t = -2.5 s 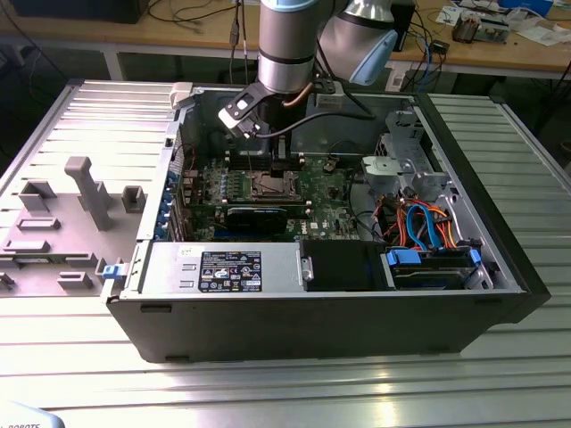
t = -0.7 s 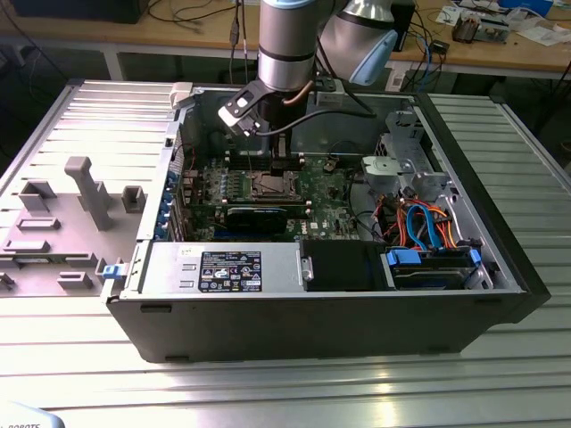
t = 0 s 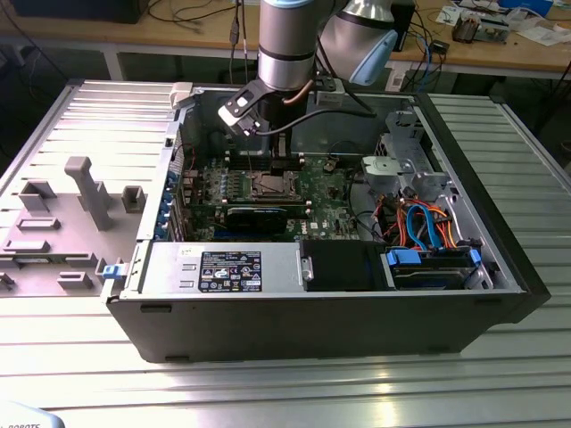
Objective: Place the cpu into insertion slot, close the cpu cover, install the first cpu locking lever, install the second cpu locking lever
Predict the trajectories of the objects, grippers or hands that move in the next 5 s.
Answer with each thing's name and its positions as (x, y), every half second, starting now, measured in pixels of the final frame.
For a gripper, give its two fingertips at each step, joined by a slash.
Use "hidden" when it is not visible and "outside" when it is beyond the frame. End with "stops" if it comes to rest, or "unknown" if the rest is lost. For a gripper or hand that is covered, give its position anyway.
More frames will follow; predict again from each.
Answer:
gripper: (277, 175)/(277, 174) (277, 174)/(277, 173) (277, 172)/(277, 172) (277, 170)/(277, 170) (277, 170)/(277, 170) (277, 169)/(277, 169) (277, 167)/(277, 166) (277, 167)/(277, 167) (277, 167)/(277, 167) (278, 164)/(278, 164) (278, 158)/(278, 158)

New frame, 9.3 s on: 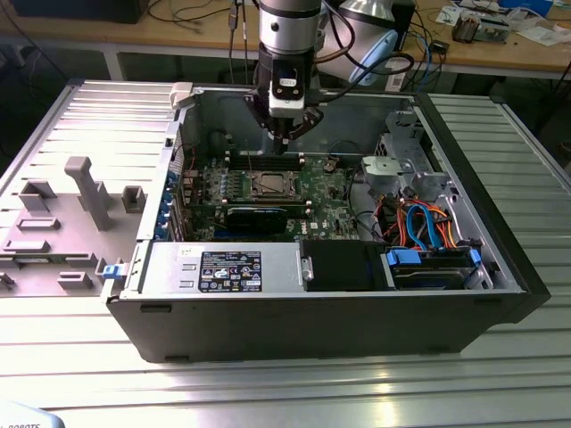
gripper: (280, 153)/(280, 153) (280, 153)/(280, 153) (281, 153)/(281, 153) (282, 153)/(281, 153) (282, 153)/(281, 153) (282, 154)/(281, 154) (279, 154)/(279, 154) (272, 155)/(272, 155) (264, 155)/(264, 155) (252, 156)/(251, 156) (245, 158)/(244, 158)

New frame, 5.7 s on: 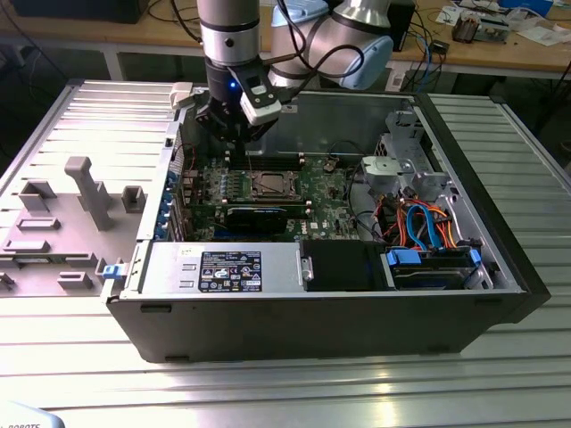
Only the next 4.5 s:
thin metal CPU locking lever: (250, 160) (250, 160) (250, 160) (251, 160) (253, 160) (258, 161) (262, 161) (267, 162) stops
gripper: (241, 158)/(241, 158) (241, 154)/(241, 154) (241, 150)/(241, 150) (243, 150)/(242, 150) (249, 150)/(249, 150) (252, 150)/(252, 150) (254, 151)/(253, 151) (256, 152)/(255, 152) (257, 154)/(257, 154) (260, 155)/(260, 155)

